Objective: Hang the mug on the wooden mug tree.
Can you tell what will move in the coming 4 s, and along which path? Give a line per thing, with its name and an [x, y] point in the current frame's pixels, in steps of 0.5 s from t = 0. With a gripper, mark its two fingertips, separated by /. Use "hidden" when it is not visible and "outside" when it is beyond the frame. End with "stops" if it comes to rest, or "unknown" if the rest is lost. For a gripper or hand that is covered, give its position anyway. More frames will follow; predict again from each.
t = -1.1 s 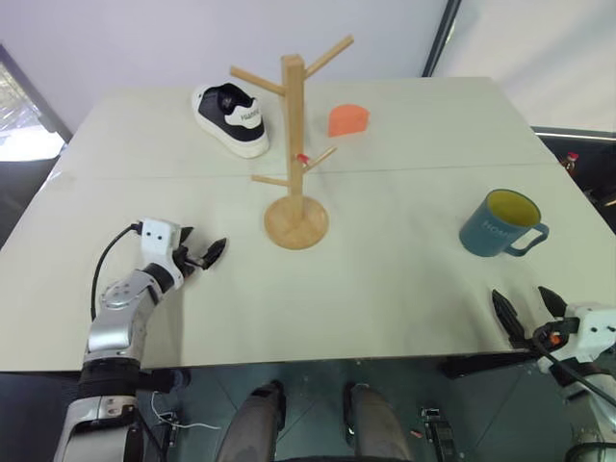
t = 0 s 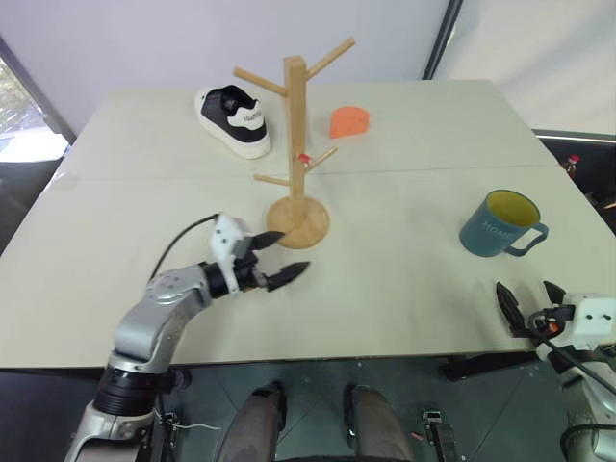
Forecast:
teal mug with yellow interior: [500, 223] [500, 223] [500, 223] [479, 231] [389, 203] [314, 197] [291, 197] [281, 190] [273, 191]
left gripper: [286, 234]/[311, 263] [332, 242]/[352, 283] [330, 241]/[351, 281] [312, 232]/[335, 271] [246, 203]/[274, 232] [206, 173]/[238, 204] [216, 175]/[245, 210] stops
right gripper: [498, 282]/[544, 281] [510, 255]/[559, 258] [510, 242]/[552, 244] [497, 229]/[508, 225] [408, 179]/[415, 173] [326, 166]/[332, 160] [304, 165]/[310, 158] [296, 163]/[305, 154] [294, 170]/[314, 151]

